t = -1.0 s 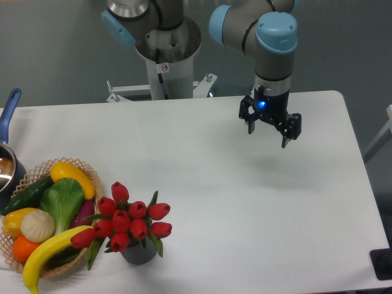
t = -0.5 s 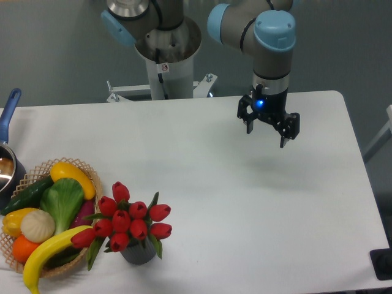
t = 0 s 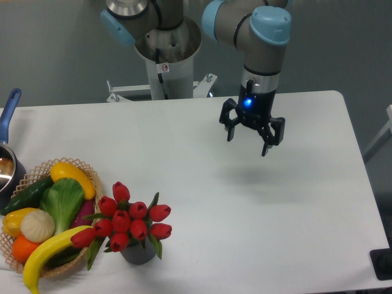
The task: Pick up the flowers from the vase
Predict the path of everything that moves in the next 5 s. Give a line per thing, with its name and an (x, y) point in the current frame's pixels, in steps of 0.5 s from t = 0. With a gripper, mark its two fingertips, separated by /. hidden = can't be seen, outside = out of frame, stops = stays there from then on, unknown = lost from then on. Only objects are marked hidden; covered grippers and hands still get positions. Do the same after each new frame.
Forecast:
red tulip bouquet: (125, 224) (125, 224) (125, 224) (125, 224) (125, 224) (123, 225) (118, 227) (114, 227) (114, 214) (124, 193) (154, 171)
gripper: (262, 153)/(231, 139) (230, 168)/(198, 151) (191, 179)/(160, 154) (166, 208)/(139, 177) (156, 224)/(131, 191) (151, 236)/(127, 202) (138, 237)/(120, 209) (129, 229)/(123, 219) (129, 219)/(121, 208) (133, 203)/(123, 190) (157, 188)/(146, 173)

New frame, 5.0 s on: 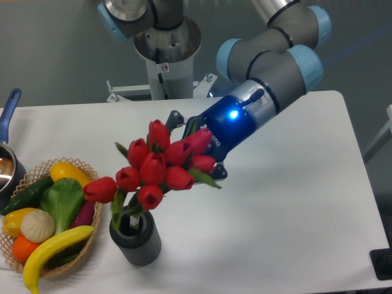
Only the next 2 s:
red tulip bouquet: (154, 171) (216, 151) (275, 158) (302, 180) (313, 191)
gripper: (157, 188)/(146, 173) (212, 164)/(198, 150) (273, 173)/(256, 163) (305, 187)/(290, 182) (322, 180)/(311, 177)

